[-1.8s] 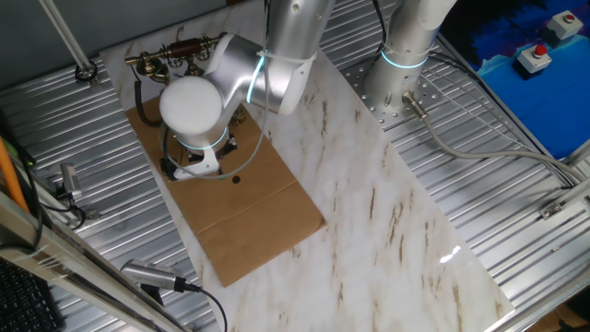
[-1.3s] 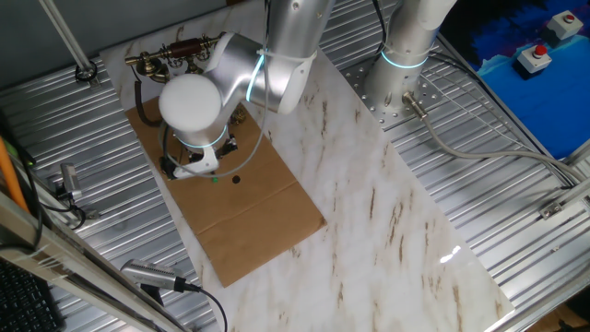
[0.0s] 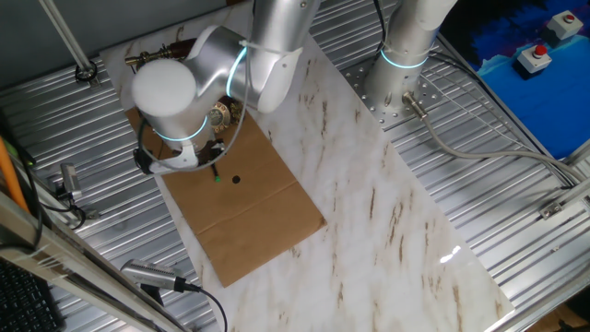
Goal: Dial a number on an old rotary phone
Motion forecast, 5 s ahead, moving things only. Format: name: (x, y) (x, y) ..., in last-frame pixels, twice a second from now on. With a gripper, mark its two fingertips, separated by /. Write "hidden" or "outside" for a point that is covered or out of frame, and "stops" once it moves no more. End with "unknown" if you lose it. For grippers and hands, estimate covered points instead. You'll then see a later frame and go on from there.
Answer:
gripper: (204, 164)/(204, 164) (207, 163)/(207, 163) (206, 167)/(206, 167) (207, 168)/(207, 168) (211, 171)/(211, 171) (214, 171)/(214, 171) (219, 167)/(212, 169) (227, 165)/(214, 171) (227, 166)/(215, 171) (219, 168)/(215, 170) (212, 171)/(209, 172)

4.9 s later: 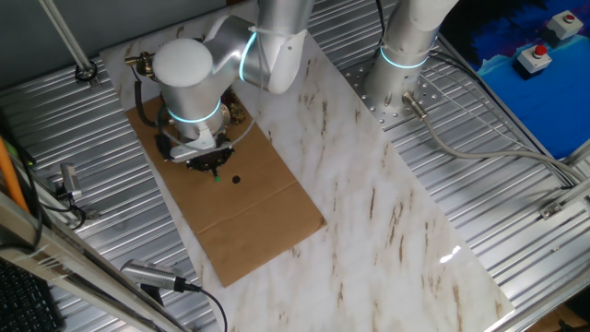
black pen with green end: (208, 158) (205, 152) (201, 146) (198, 141) stops
gripper: (214, 171)/(212, 171) (209, 172)/(207, 172) (205, 157)/(203, 157) (202, 148)/(200, 149) (202, 147)/(200, 148) (200, 149)/(198, 150) (202, 146)/(200, 147) stops

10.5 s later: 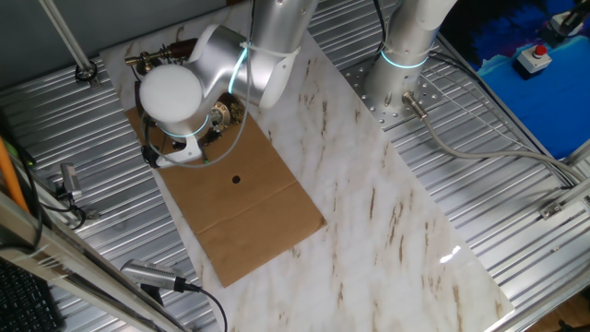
gripper: (203, 143)/(196, 145) (207, 142)/(193, 146) (212, 144)/(193, 150) (214, 154)/(192, 159) (205, 166)/(182, 171) (207, 168)/(184, 172) (205, 169)/(190, 171) (206, 168)/(190, 170) (205, 165)/(189, 169) stops

